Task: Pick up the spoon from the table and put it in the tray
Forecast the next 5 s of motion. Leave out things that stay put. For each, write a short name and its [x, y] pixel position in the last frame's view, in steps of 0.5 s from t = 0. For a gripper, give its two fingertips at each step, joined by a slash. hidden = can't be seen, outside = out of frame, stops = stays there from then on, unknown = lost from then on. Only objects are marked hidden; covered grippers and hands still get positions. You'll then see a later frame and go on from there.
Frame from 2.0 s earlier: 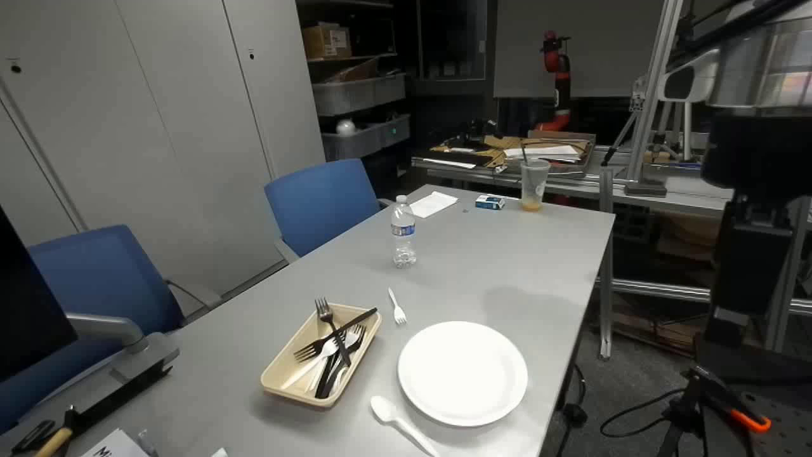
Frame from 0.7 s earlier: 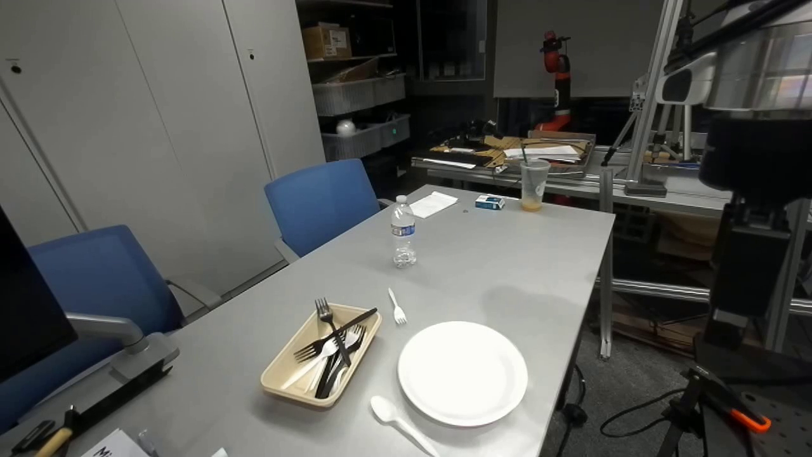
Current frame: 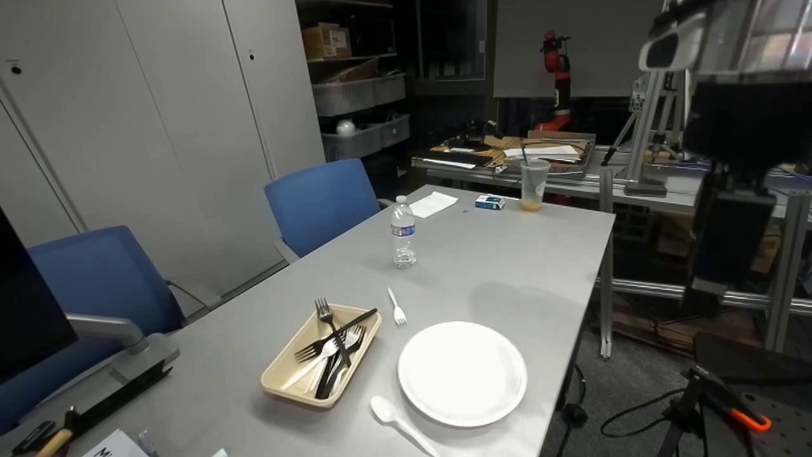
gripper: [699, 256]/[695, 304] [630, 210]/[615, 250] [574, 211]/[547, 247] [514, 273]/[477, 314] [483, 321]/[442, 371] [482, 321]/[441, 368] [481, 335]/[446, 384] [469, 370]/[441, 426] [428, 394]/[402, 454] [406, 395]/[381, 451] [401, 402]/[376, 455]

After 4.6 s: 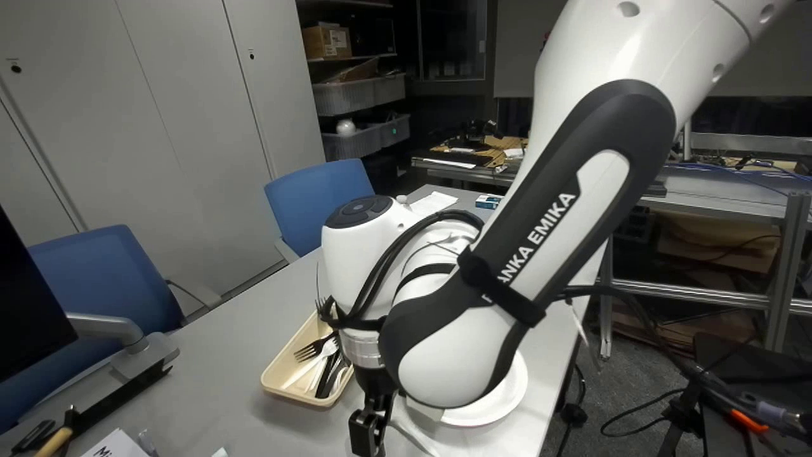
white plastic spoon: [402, 425] [402, 425] [402, 425] [402, 425] [403, 425] [397, 414] [381, 390] [363, 358] [343, 329] [329, 335] [330, 347]
gripper: [404, 397]/[379, 452] [402, 402]/[376, 454] [411, 404]/[384, 453] [411, 414]/[393, 444] [401, 424]/[398, 428] [396, 422]/[394, 426] [385, 404]/[381, 409] [362, 345]/[358, 349] [339, 325]/[336, 329] [326, 332]/[323, 336] [330, 338]/[323, 346]

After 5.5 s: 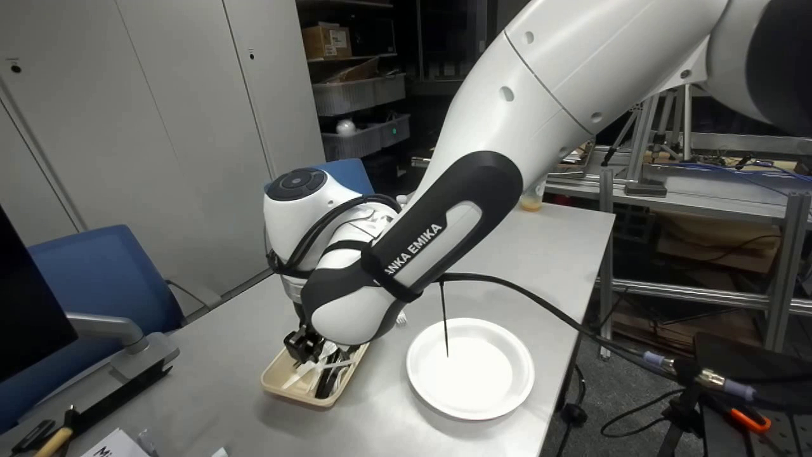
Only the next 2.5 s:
gripper: [338, 328]/[315, 357] [345, 318]/[314, 357] [364, 311]/[332, 352] [407, 310]/[376, 353] [446, 293]/[416, 333] [462, 282]/[430, 317]

